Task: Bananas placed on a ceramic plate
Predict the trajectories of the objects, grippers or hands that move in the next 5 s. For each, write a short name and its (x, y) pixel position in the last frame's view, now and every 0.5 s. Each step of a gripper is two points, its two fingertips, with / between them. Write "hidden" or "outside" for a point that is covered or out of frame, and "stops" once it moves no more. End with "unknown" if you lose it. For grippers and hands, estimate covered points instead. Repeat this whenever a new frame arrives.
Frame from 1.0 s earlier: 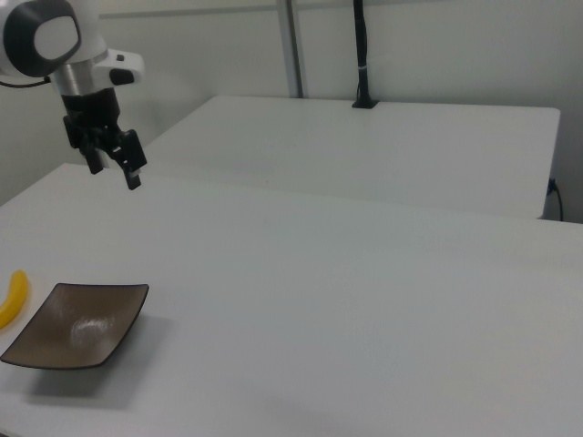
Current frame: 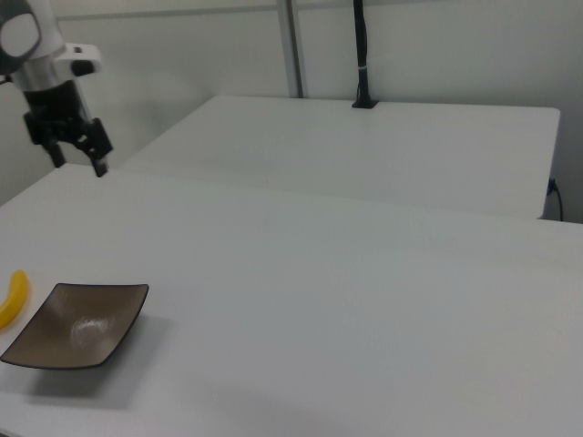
yellow banana: (7, 310) (7, 310) (7, 310) (7, 310) (7, 310) (8, 310) (7, 307) (5, 302) (3, 296) (2, 238) (3, 195)
gripper: (105, 176)/(67, 167) (0, 190)/outside outside outside (7, 287)/outside (19, 298)/outside (20, 306)/outside (15, 308)/(2, 308) (15, 299)/(2, 299) outside outside

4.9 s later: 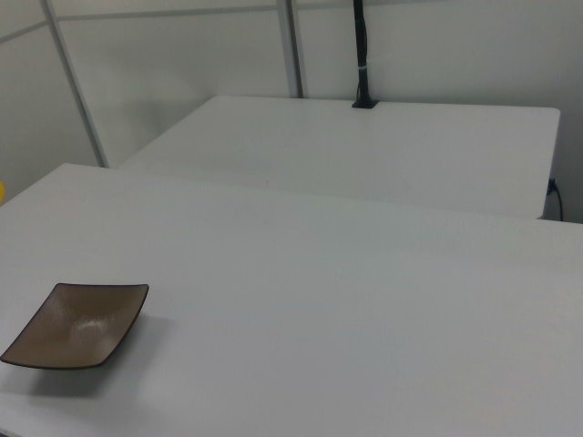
yellow banana: (1, 192) (7, 200) (21, 226) (42, 263) (59, 289) (73, 308) (78, 314) (88, 319) (101, 327) (95, 328) (89, 329)
gripper: outside (5, 206)/outside (43, 221)/(31, 218) (57, 271)/(46, 267) (78, 304)/(69, 298) (86, 321)/(77, 315) (86, 323)/(78, 317) (88, 327)/(79, 320) (92, 329)/(74, 315) (101, 310)/(77, 294) (111, 219)/(87, 204)

